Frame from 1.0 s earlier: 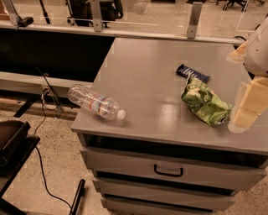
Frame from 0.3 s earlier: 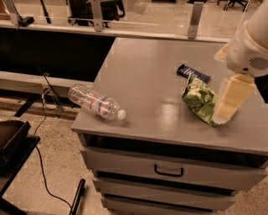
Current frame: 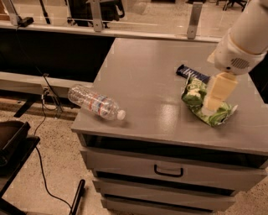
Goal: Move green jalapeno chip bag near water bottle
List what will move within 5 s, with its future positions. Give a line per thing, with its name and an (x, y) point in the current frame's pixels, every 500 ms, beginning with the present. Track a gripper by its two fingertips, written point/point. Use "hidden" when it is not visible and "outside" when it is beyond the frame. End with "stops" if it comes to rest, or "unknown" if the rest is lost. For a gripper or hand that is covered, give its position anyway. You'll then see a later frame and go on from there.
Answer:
green jalapeno chip bag: (207, 102) (208, 102) (211, 101) (212, 96) (199, 81) (180, 66) (160, 67) (146, 74) (139, 87) stops
robot gripper with yellow fingers: (206, 113)/(208, 60) (198, 110)/(202, 70) (200, 107)/(203, 84) (202, 98)/(204, 88) (192, 82)/(193, 73) (175, 67)/(175, 59) (155, 67)/(155, 59) (141, 76)/(140, 59) (135, 92)/(133, 52) (138, 94)/(136, 50) (159, 97)/(153, 52)

